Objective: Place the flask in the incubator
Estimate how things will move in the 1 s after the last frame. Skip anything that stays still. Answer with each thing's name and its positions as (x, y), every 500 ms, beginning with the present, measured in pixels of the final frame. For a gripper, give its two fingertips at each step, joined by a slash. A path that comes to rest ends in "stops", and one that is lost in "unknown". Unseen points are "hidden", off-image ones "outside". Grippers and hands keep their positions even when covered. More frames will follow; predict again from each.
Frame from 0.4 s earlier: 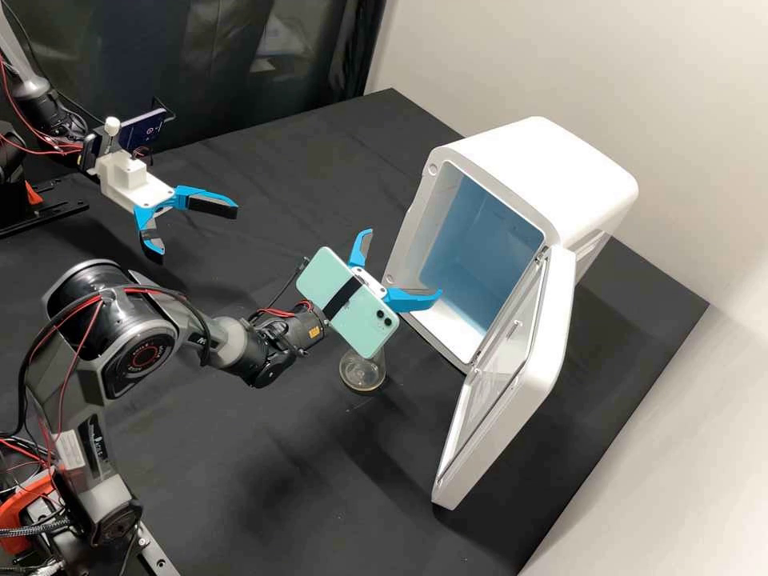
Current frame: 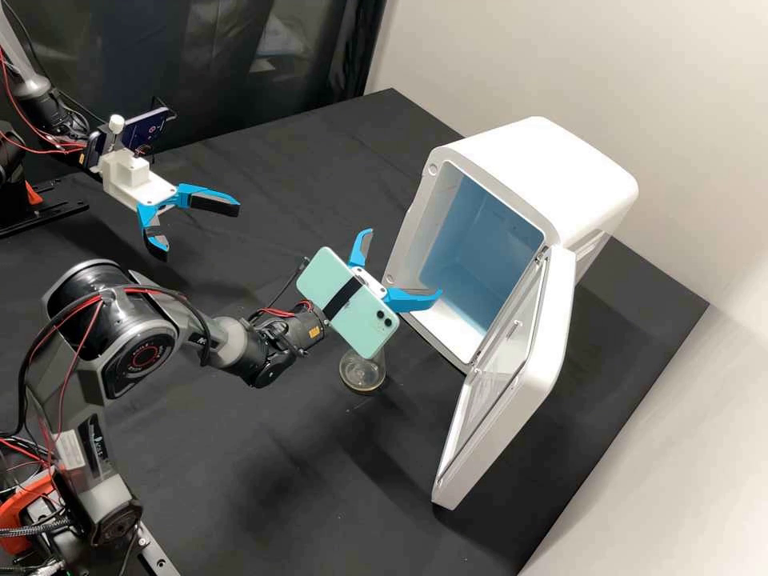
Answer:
right gripper: (371, 230)/(442, 292) (368, 259)/(440, 324) (331, 298)/(402, 359)

